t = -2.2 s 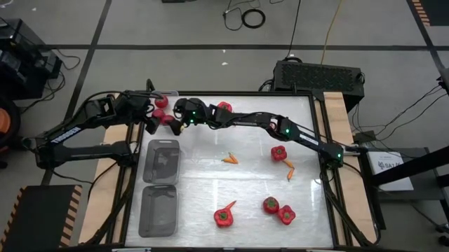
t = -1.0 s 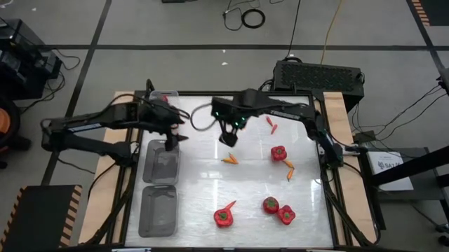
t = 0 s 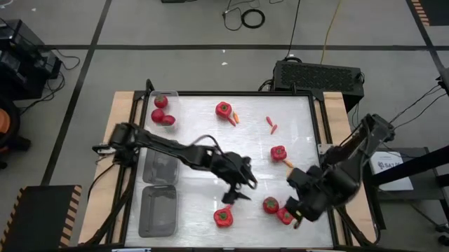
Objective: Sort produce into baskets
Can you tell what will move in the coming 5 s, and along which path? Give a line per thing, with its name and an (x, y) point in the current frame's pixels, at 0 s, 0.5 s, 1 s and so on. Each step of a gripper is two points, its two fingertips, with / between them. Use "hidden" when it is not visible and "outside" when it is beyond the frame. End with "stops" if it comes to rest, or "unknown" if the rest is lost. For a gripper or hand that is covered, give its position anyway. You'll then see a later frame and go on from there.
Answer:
robot's left gripper: (257, 183)/(251, 200) (273, 198)/(266, 215) (275, 195)/(268, 211) (272, 194)/(266, 210) (268, 195)/(261, 210) (267, 195)/(261, 210) (267, 195)/(261, 210) (267, 194)/(260, 209) (266, 196)/(260, 211) (266, 189)/(260, 205) (265, 191)/(260, 208)
robot's right gripper: (288, 202)/(298, 186) (297, 211)/(308, 196) (295, 214)/(301, 204) (284, 206)/(285, 206) (280, 205)/(280, 205) (281, 201)/(281, 201) (278, 205)/(278, 205) (274, 204)/(274, 204) (272, 203)/(272, 203) (274, 202)/(274, 202) (281, 205)/(281, 205)

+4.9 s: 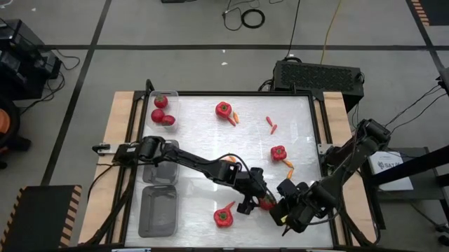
red tomato: (267, 202) (267, 202) (267, 202) (267, 204) (267, 203) (263, 179) (229, 125) (186, 107) (172, 105) stops
robot's left gripper: (265, 190)/(260, 206) (269, 186)/(266, 205) (271, 193)/(268, 212) (269, 195)/(265, 213) (269, 196)/(266, 211) (264, 169)/(263, 185) (227, 116)/(231, 130) (179, 102)/(188, 111) (161, 100)/(172, 105) (163, 103)/(174, 107) (161, 105)/(175, 109)
robot's right gripper: (279, 204)/(279, 204) (289, 206)/(289, 206) (288, 206)/(288, 206) (288, 206)/(288, 206) (288, 206)/(288, 206) (287, 205)/(287, 205) (280, 197)/(280, 197) (260, 179)/(260, 179) (247, 160)/(247, 160) (246, 152)/(246, 152) (248, 146)/(248, 146)

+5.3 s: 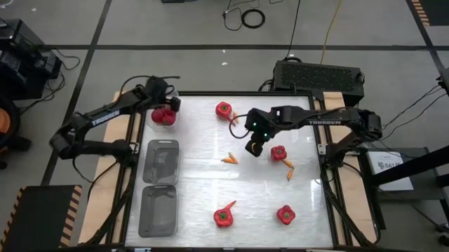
red bell pepper: (279, 153) (279, 153) (279, 153) (279, 154) (279, 154) (264, 145) (229, 135) (184, 141) (168, 145) (166, 147) (167, 151)
robot's left gripper: (163, 96)/(177, 101) (180, 99)/(192, 107) (181, 99)/(193, 108) (181, 100)/(193, 108) (180, 100)/(192, 108) (165, 94)/(178, 104) (144, 93)/(159, 103) (130, 93)/(147, 103) stops
robot's right gripper: (251, 142)/(251, 142) (273, 149)/(278, 145) (270, 156)/(284, 147) (270, 157)/(284, 150) (271, 157)/(284, 152) (256, 148)/(267, 143) (220, 138)/(231, 132) (180, 144)/(188, 136) (165, 150)/(170, 140) (163, 152)/(168, 140) (166, 155)/(170, 141)

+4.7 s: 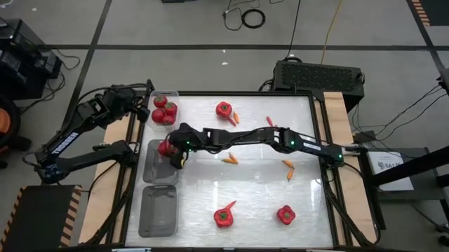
red bell pepper: (224, 110) (224, 110) (224, 110) hidden hidden (224, 110) (224, 110) (224, 110) (223, 110) (221, 98) (207, 104)
robot's left gripper: (130, 96)/(146, 104) (130, 96)/(146, 104) (131, 97)/(147, 106) (147, 95)/(161, 103) (186, 93)/(197, 104) (218, 97)/(225, 110) (225, 98)/(233, 111) (224, 99)/(230, 108) (225, 102)/(228, 107) (226, 101)/(227, 101) (212, 99)/(213, 99)
robot's right gripper: (164, 153)/(168, 141) (167, 156)/(172, 141) (167, 151)/(173, 136) (204, 136)/(210, 121) (233, 135)/(236, 121) (253, 131)/(257, 124) (267, 134)/(268, 132) (267, 133)/(268, 131) (268, 130)/(269, 129) (268, 130)/(269, 129) (264, 129)/(265, 127)

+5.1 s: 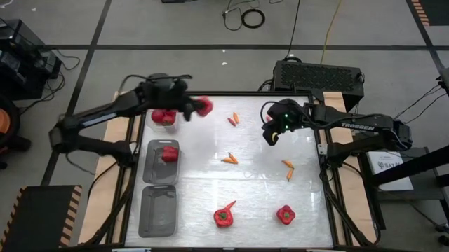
red bell pepper: (203, 106) (183, 127) (163, 147) (155, 148) (156, 147) (156, 148) (156, 151) stops
robot's left gripper: (205, 105)/(205, 105) (163, 134)/(164, 134) (156, 147)/(156, 148) (160, 144)/(160, 144) (160, 143)/(160, 143) (161, 142)/(162, 143) (159, 141)/(164, 143) (160, 130)/(164, 134) (182, 144)/(182, 152) (208, 167)/(204, 176) (225, 183)/(218, 198)
robot's right gripper: (262, 128)/(263, 127) (255, 123)/(256, 122) (250, 131)/(251, 130) (244, 142)/(245, 141) (244, 142)/(245, 141) (245, 142)/(246, 141) (245, 142)/(246, 141) (243, 145)/(244, 144) (259, 167)/(260, 166) (282, 211)/(282, 211) (294, 221)/(296, 218)

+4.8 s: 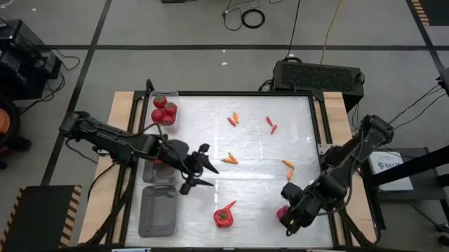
red bell pepper: (223, 218) (223, 218) (223, 218) (223, 218) (224, 218) (225, 216) (220, 209) (194, 183) (171, 173) (163, 170) (165, 172)
robot's left gripper: (219, 174)/(214, 186) (226, 200)/(218, 216) (225, 210)/(218, 223) (224, 211)/(219, 220) (225, 212)/(221, 221) (224, 214)/(222, 217) (222, 207)/(222, 208) (192, 180)/(192, 182) (165, 163)/(165, 164) (159, 168)/(160, 169) (163, 164)/(163, 173)
robot's right gripper: (291, 218)/(292, 216) (299, 227)/(302, 219) (300, 229)/(303, 220) (300, 228)/(303, 219) (299, 227)/(303, 218) (300, 225)/(303, 216) (300, 225)/(303, 216) (289, 216)/(293, 207) (278, 203)/(282, 195) (272, 197)/(276, 189) (274, 200)/(278, 192)

